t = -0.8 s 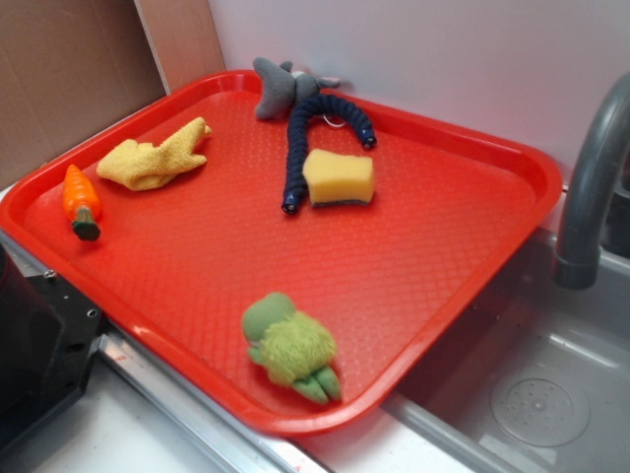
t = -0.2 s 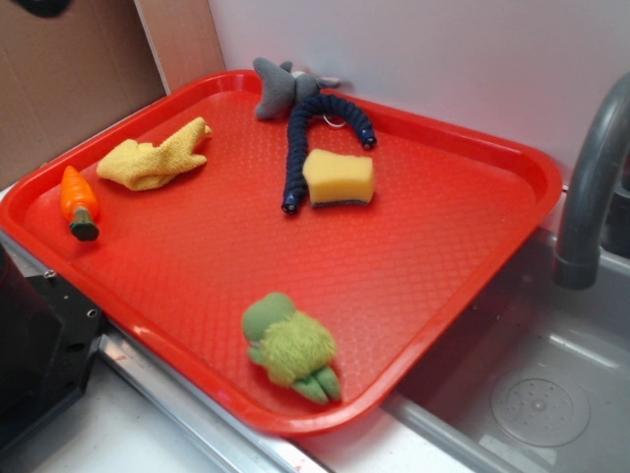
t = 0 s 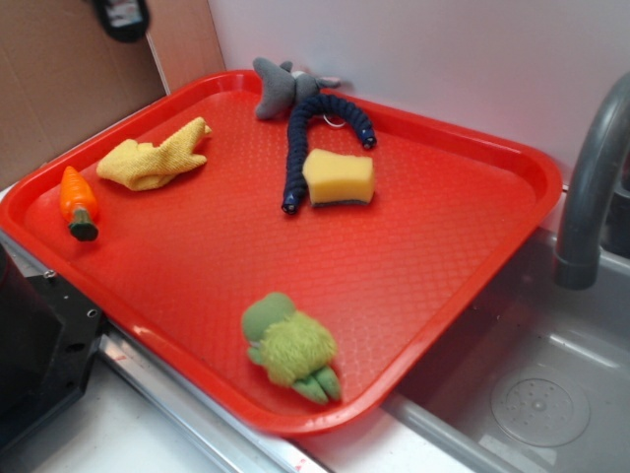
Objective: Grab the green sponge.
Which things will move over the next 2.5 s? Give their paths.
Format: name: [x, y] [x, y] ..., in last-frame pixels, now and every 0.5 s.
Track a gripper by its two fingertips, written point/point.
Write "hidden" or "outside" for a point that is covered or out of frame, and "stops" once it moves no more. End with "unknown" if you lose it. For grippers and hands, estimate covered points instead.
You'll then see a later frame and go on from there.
yellow sponge with dark green scouring pad: [339, 178] [339, 178] [339, 178] [331, 184] [270, 110] [162, 19]
robot's right gripper: [124, 15]/[150, 42] [255, 53]/[269, 95] [353, 158]/[350, 199] [353, 194]/[348, 229] [312, 140]/[310, 168] [194, 1]/[193, 23]

